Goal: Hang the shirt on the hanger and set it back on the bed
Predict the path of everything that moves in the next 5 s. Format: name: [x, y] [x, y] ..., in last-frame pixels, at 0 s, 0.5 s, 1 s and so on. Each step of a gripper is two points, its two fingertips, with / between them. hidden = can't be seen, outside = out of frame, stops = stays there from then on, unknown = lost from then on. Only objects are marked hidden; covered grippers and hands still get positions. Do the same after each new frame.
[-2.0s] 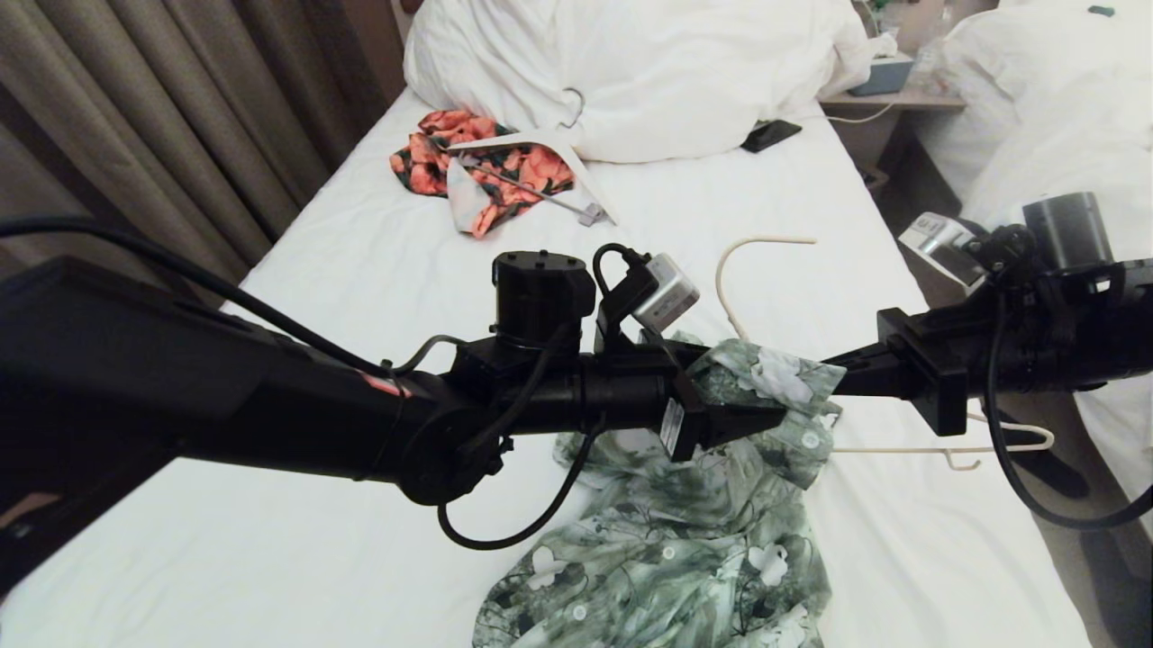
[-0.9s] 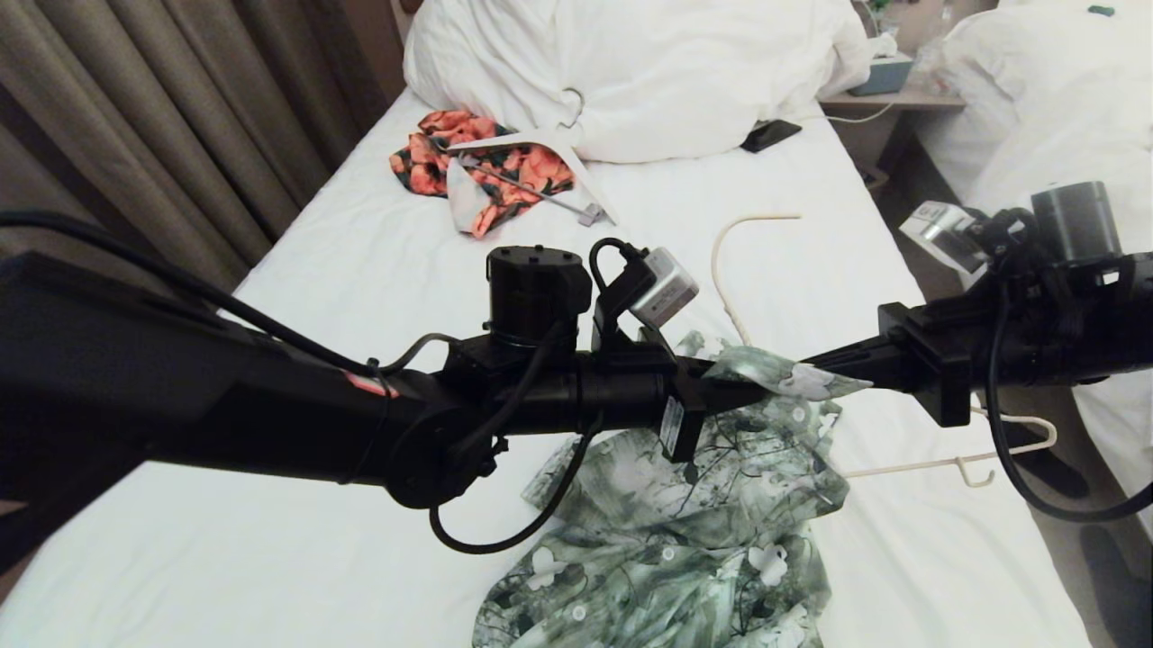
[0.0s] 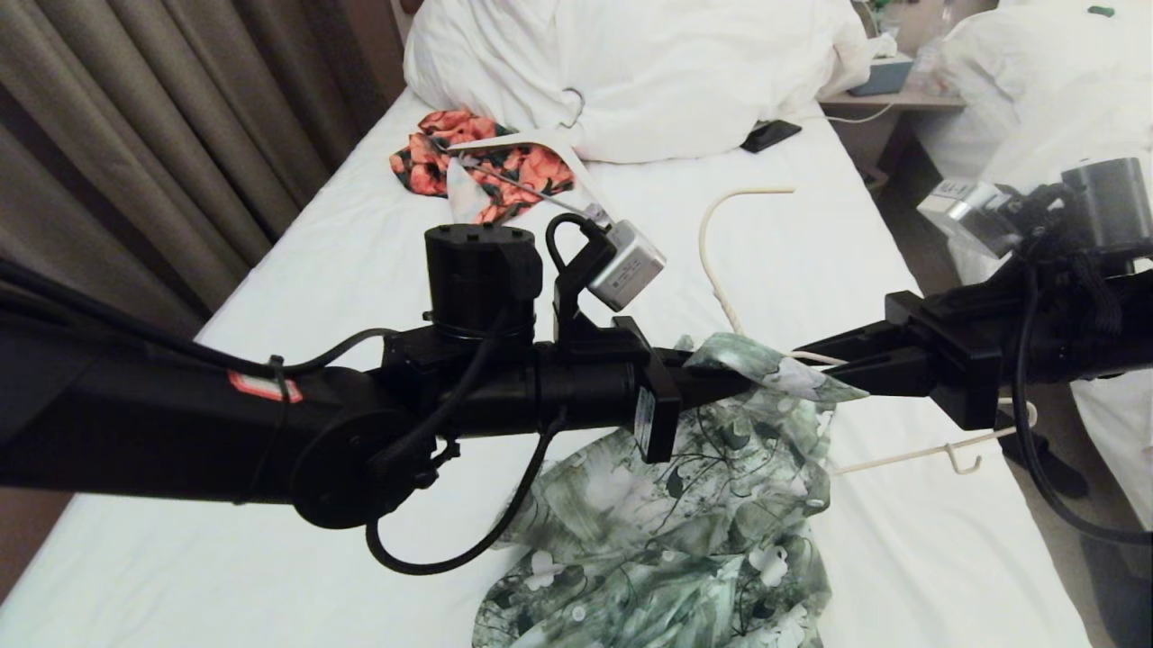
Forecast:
green floral shirt: [674, 513] [662, 505] [646, 494] [629, 482] [611, 472] [600, 467] [591, 463] [581, 462] [598, 480] [613, 500] [620, 504]
cream wire hanger: [766, 374] [727, 358] [696, 333] [666, 309] [633, 287] [614, 277] [599, 270] [584, 269] [581, 316] [580, 365] [586, 380]
robot's left gripper: [720, 344]/[776, 406] [702, 339]/[760, 403] [672, 318]/[731, 377] [644, 297]/[702, 346] [603, 278]/[659, 321] [584, 276]/[639, 318] [577, 268]/[631, 309] [561, 260]/[615, 298] [550, 302]/[600, 343] [540, 357]/[586, 397] [550, 378]/[597, 421]
robot's right gripper: [788, 379]/[779, 359] [824, 375]/[812, 337] [852, 285]/[874, 292] [927, 366]/[928, 366] [875, 446]/[876, 446] [739, 399]/[774, 407] [648, 402]/[700, 418] [667, 398]/[670, 399] [724, 360]/[725, 361] [737, 348]/[738, 349] [741, 336]/[742, 337]

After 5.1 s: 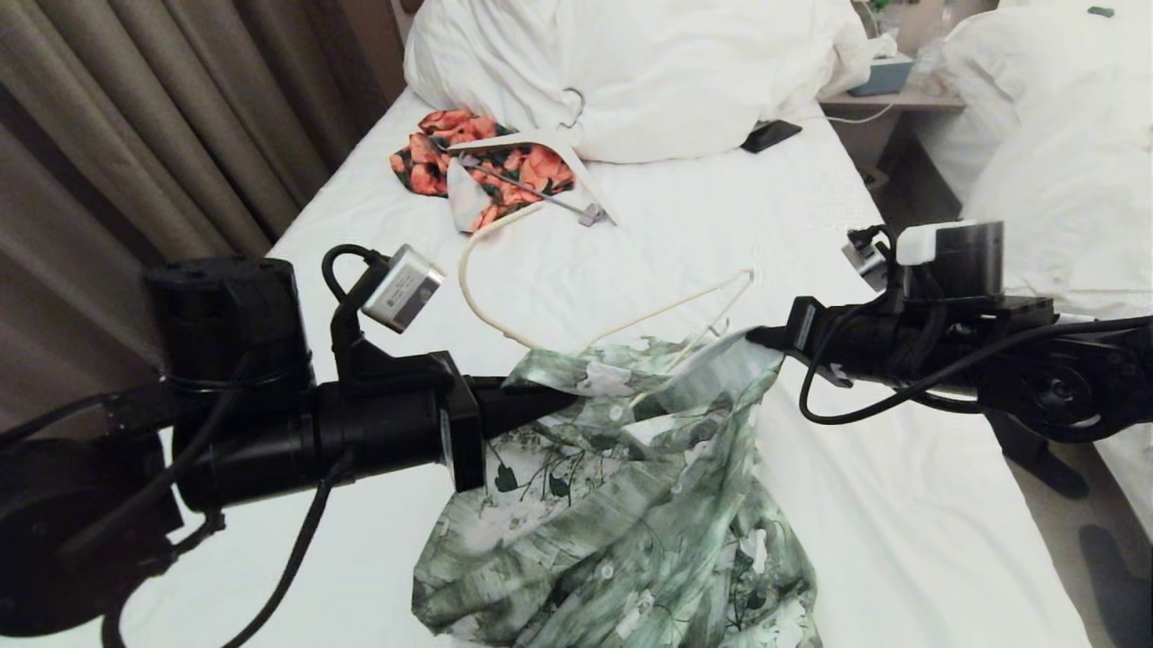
green floral shirt: [622, 504] [633, 500] [642, 495] [647, 490] [654, 489] [662, 488] [670, 487] [677, 484] [682, 478] [684, 476] [671, 482]
cream wire hanger: [587, 382] [594, 400] [601, 416] [612, 422] [621, 431] [631, 441] [642, 451] [656, 459] [675, 464] [673, 452] [649, 419]
robot's left gripper: [549, 371]/[595, 414] [548, 388]/[594, 435] [563, 407]/[610, 457] [573, 409]/[622, 459] [587, 419]/[638, 472] [594, 427]/[647, 481] [599, 466]/[653, 530] [626, 488]/[682, 558] [645, 497]/[704, 568] [649, 479]/[709, 545] [624, 418]/[690, 468]
robot's right gripper: [739, 334]/[741, 335] [732, 322]/[733, 322] [732, 306]/[733, 307] [732, 294]/[734, 295] [723, 286]/[724, 287] [737, 293]/[738, 293] [752, 290]/[753, 290] [753, 275]/[753, 276] [746, 264]/[747, 264] [744, 262]/[745, 262] [731, 292]/[733, 292]

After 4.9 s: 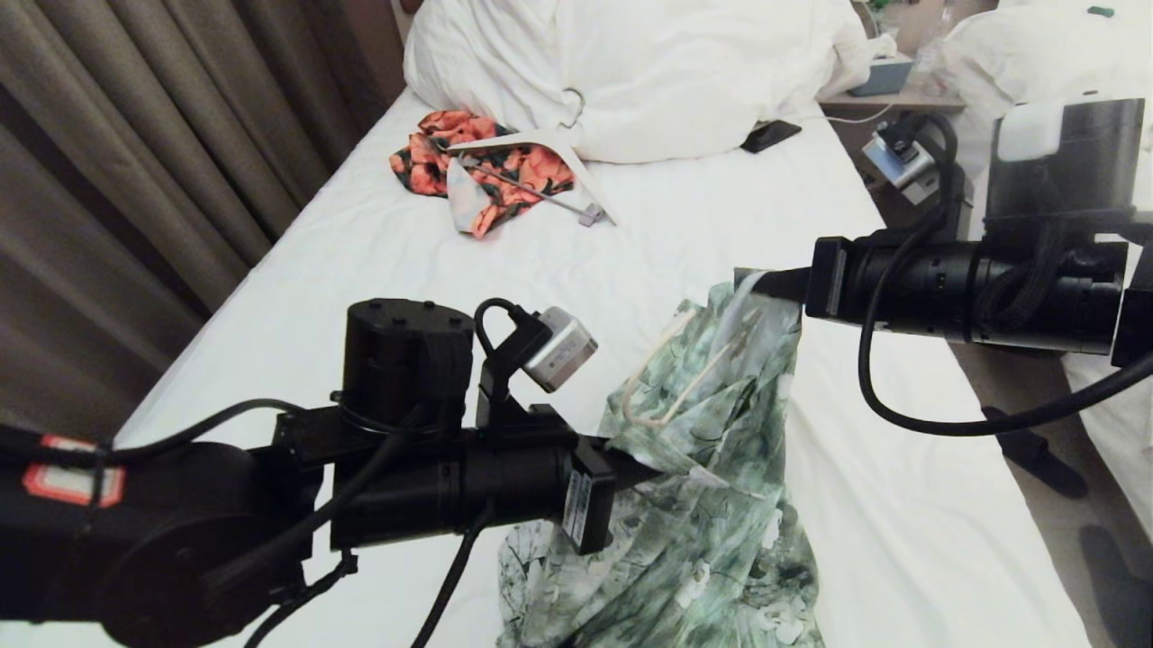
green floral shirt: [677, 479] [654, 492] [643, 493] [670, 481] [716, 481] [705, 511] [701, 536] [693, 536] [681, 531] [682, 530] [703, 522]
cream wire hanger: [652, 428] [642, 395] [651, 375] [663, 360] hidden hidden hidden [658, 477] hidden hidden hidden
robot's left gripper: [632, 432]/[695, 486] [614, 376]/[687, 417] [631, 356]/[718, 399] [658, 322]/[770, 369] [706, 306]/[864, 369] [703, 366]/[846, 446] [706, 411]/[840, 497] [762, 434]/[771, 439] stops
robot's right gripper: [734, 279]/[735, 279] [722, 317]/[723, 317] [721, 324]/[723, 324] [758, 345]/[767, 338] [813, 361]/[835, 324] [856, 343]/[892, 318] [774, 299]/[848, 323] [622, 353]/[723, 380] [573, 370]/[676, 396] [577, 370]/[628, 383] [622, 345]/[636, 350]

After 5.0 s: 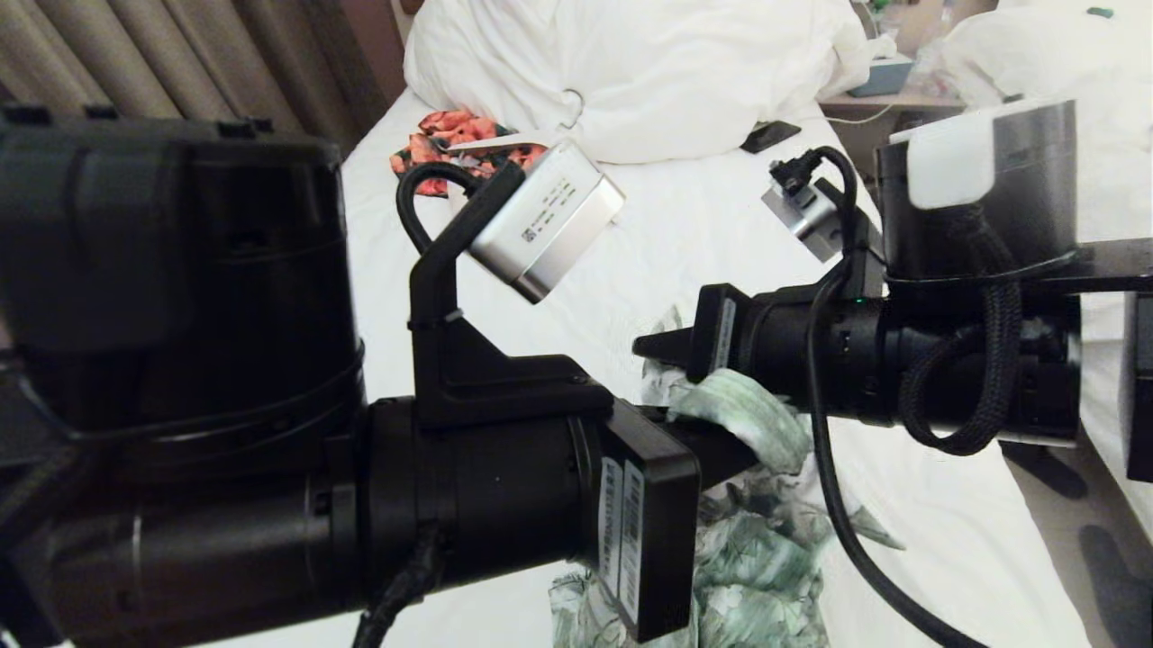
green floral shirt: [703, 522] [728, 484] [725, 455] [729, 470] [722, 497] [721, 500] [719, 497] [716, 493] [711, 483] [704, 469] [702, 472]
robot's left gripper: [761, 426]/[770, 431] [748, 372]/[757, 375] [697, 269]/[704, 270] [704, 323]/[712, 325] [746, 368]/[754, 370] [754, 369]/[762, 372] [752, 374]/[760, 376] [753, 361]/[761, 364] [768, 325]/[777, 327] [739, 292]/[747, 294] [783, 295]/[792, 298]
robot's right gripper: [622, 345]/[636, 350] [691, 298]/[700, 304] [738, 311]/[747, 317] [734, 318]/[743, 324] [700, 335]/[740, 353] [672, 329]/[736, 355] [645, 333]/[693, 352] [665, 340]/[669, 341] [690, 291]/[694, 293] [729, 258]/[733, 261] [762, 207]/[765, 211]

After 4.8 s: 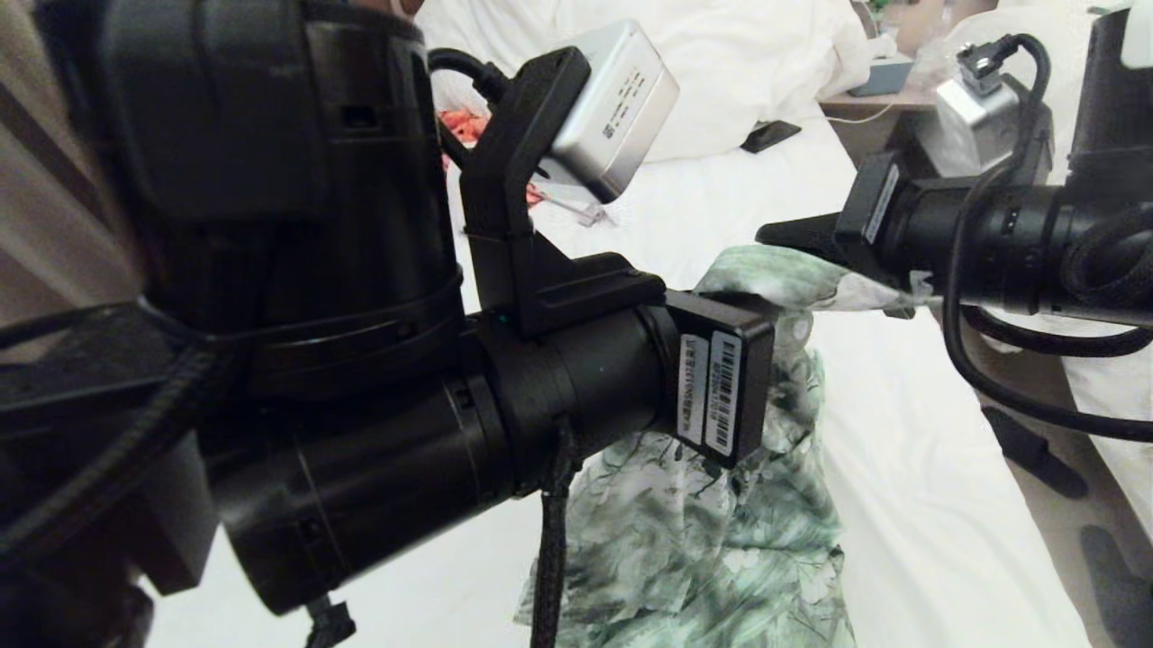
green floral shirt: [699, 472] [706, 472] [708, 465] [709, 458] [712, 452] [717, 448] [715, 424] [726, 432] [748, 432] [770, 428] [790, 406]
cream wire hanger: hidden [766, 342] [786, 314] [807, 284] [822, 262] [825, 259] [830, 255] [837, 247] [859, 230] [879, 210] [893, 181]
robot's left gripper: [752, 297]/[760, 299] [818, 298]/[828, 301] [815, 318]/[824, 321] [787, 273]/[796, 276] [773, 266]/[783, 270] [790, 274]/[799, 277] [781, 364]/[790, 369] [731, 440]/[738, 446] [620, 404]/[626, 408] [510, 433]/[515, 439] [365, 356]/[370, 359]
robot's right gripper: [747, 230]/[750, 234] [793, 165]/[795, 170] [861, 101]/[863, 108] [904, 23]/[905, 32] outside outside outside outside outside outside outside

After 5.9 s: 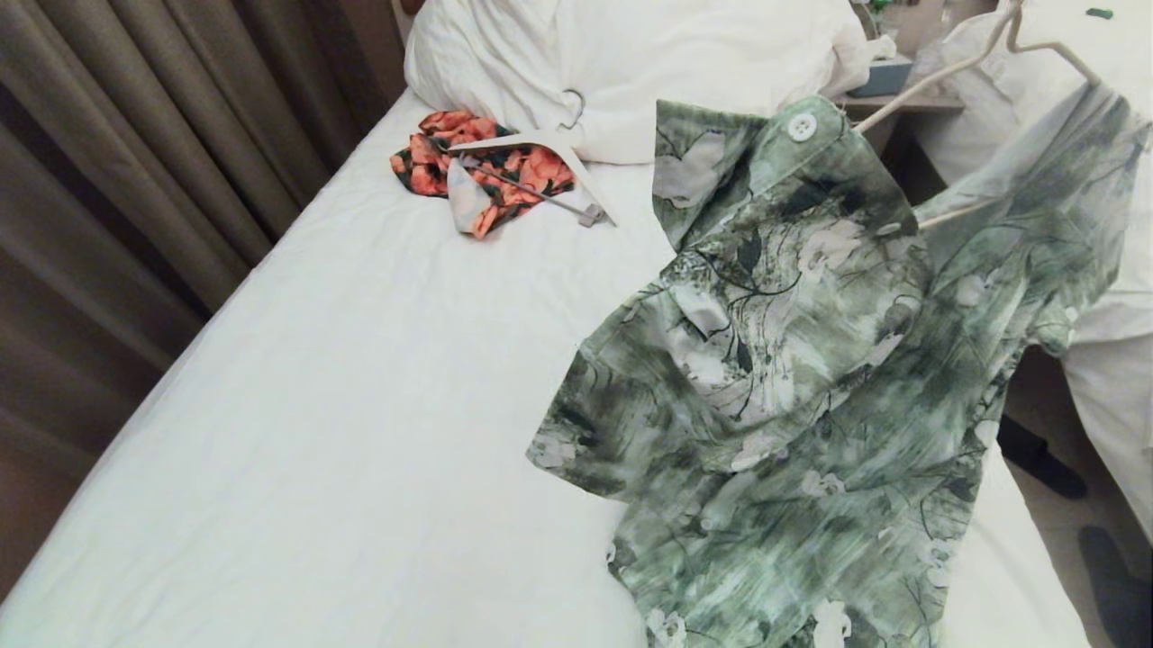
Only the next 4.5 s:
green floral shirt: [825, 369] [822, 346] [820, 324] [820, 325] [820, 326] [820, 328] [822, 330] stops
cream wire hanger: [919, 130] [901, 105] [883, 81] [872, 83] [861, 85] [850, 86] [852, 88] stops
robot's left gripper: outside outside [163, 244]/[165, 243] [369, 252]/[371, 252] [515, 272]/[517, 272] [558, 255]/[620, 242] [555, 250]/[649, 229] [584, 263]/[695, 243] [617, 250]/[680, 239] [658, 256]/[660, 256]

